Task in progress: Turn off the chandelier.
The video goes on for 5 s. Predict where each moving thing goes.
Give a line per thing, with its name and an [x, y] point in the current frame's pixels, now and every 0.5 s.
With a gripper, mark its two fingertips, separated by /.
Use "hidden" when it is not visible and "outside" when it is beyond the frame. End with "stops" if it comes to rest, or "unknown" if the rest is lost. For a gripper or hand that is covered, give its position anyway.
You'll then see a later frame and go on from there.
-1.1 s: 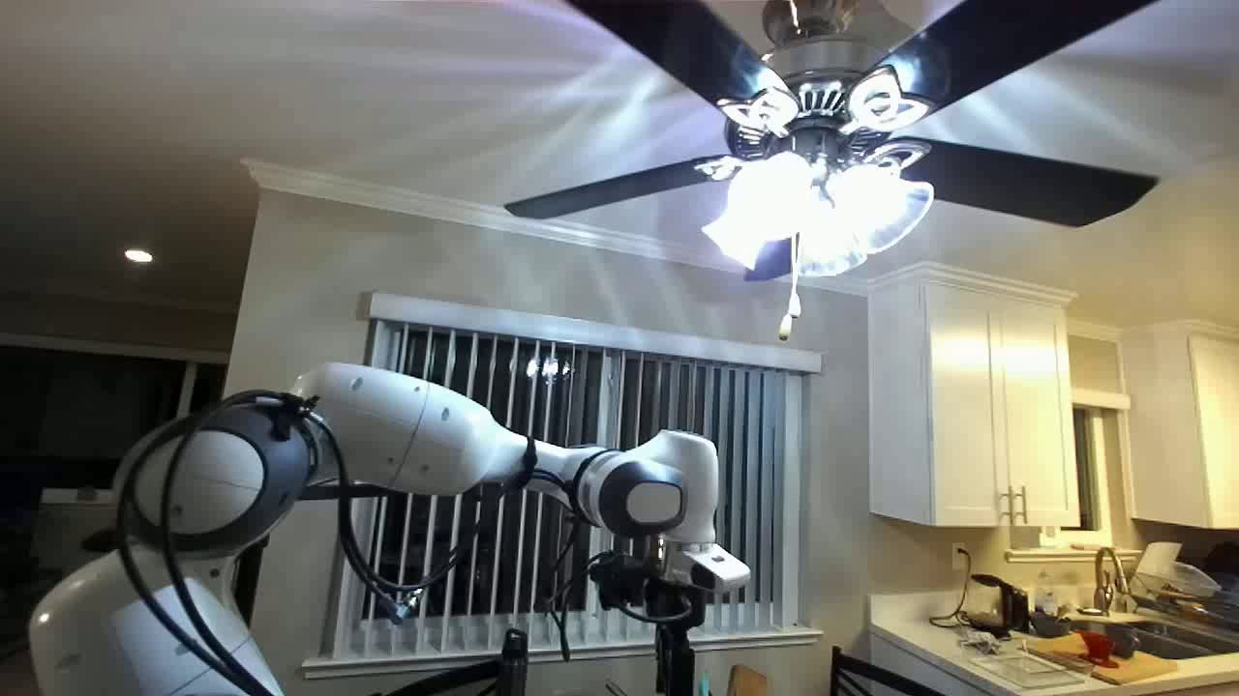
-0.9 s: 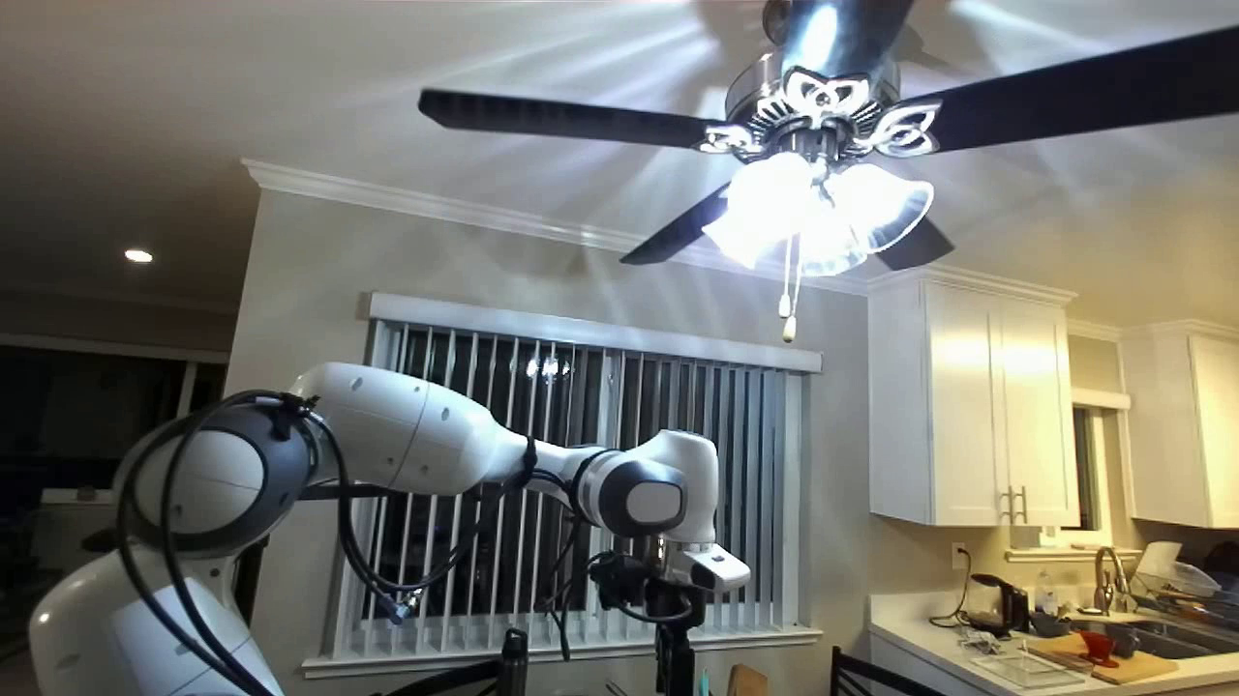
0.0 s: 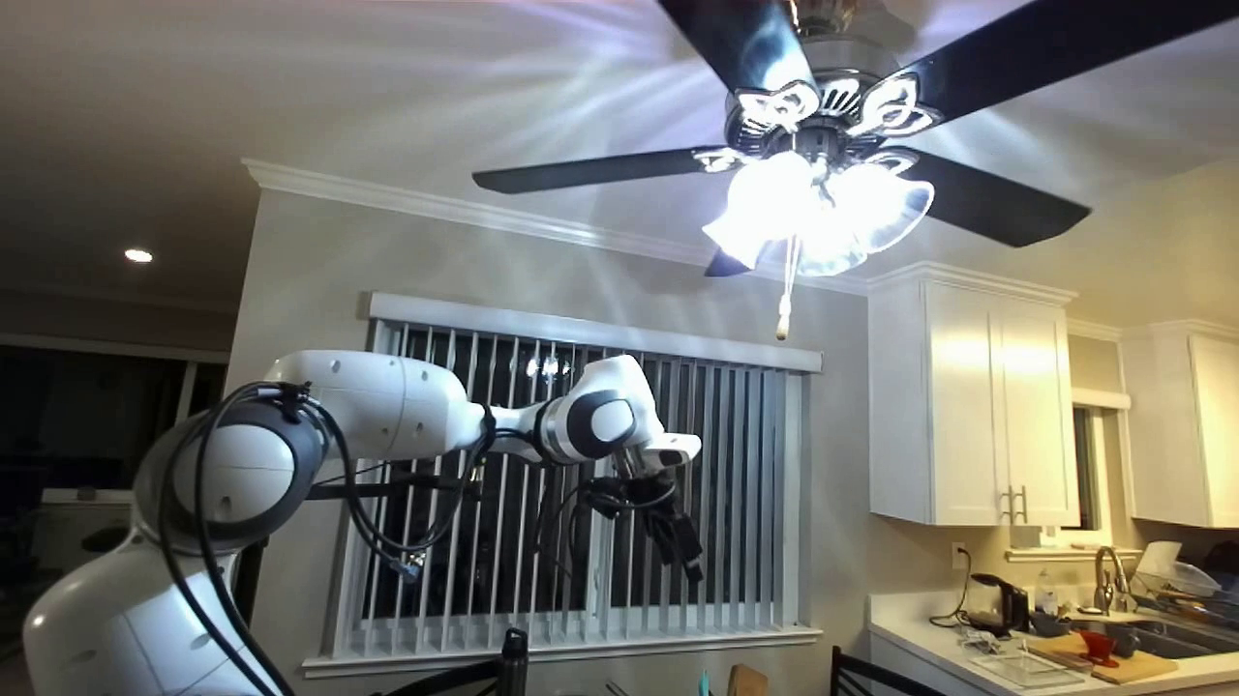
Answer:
long pull chain with wooden knob: [788, 302] [819, 303] [793, 302] [818, 303] [803, 302] stops
gripper: [696, 581]/[672, 564] [721, 489]/[692, 489] [761, 386]/[730, 398] [783, 341]/[752, 356] [807, 322]/[776, 334] [806, 324]/[774, 334] [810, 325]/[782, 334] [809, 327]/[788, 333] [803, 330]/[795, 332] [796, 332]/[795, 332] [799, 338]/[786, 341]

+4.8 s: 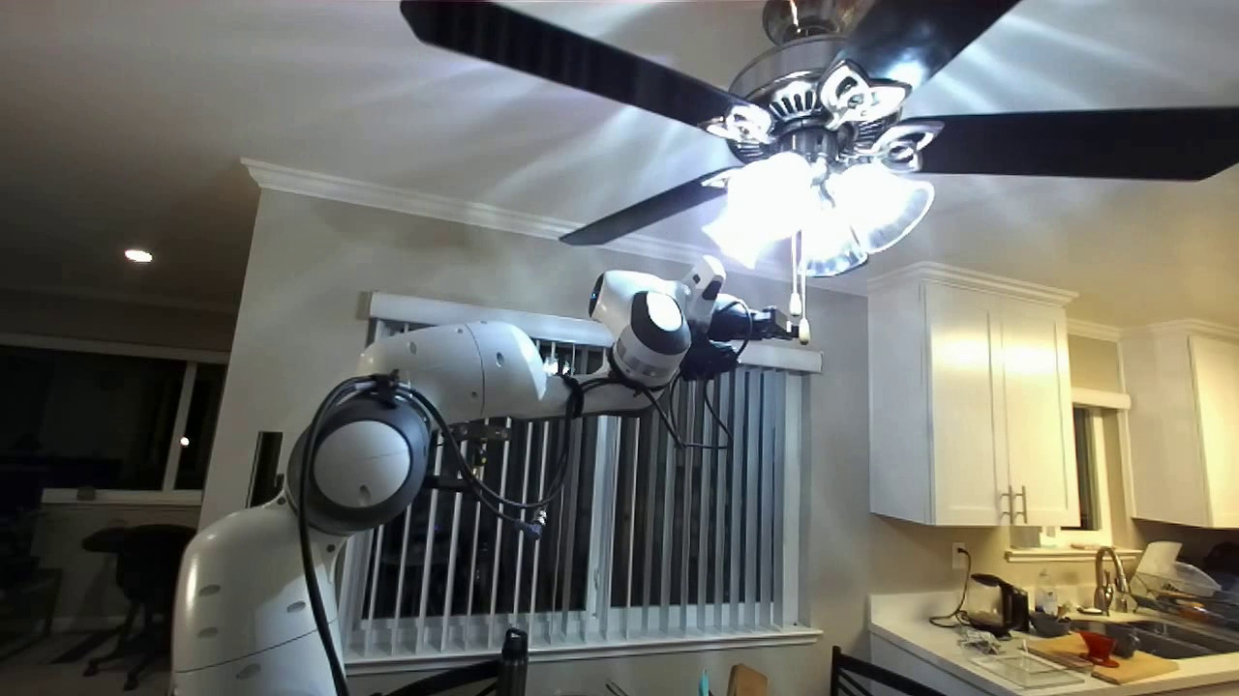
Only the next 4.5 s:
gripper: [799, 332]/[793, 334] [796, 347]/[773, 351] [801, 330]/[769, 339] [822, 316]/[791, 330] [825, 324]/[806, 331] [819, 323]/[814, 325] [829, 330]/[823, 332] [834, 330]/[825, 333] [838, 346]/[813, 353] [846, 361]/[814, 370]

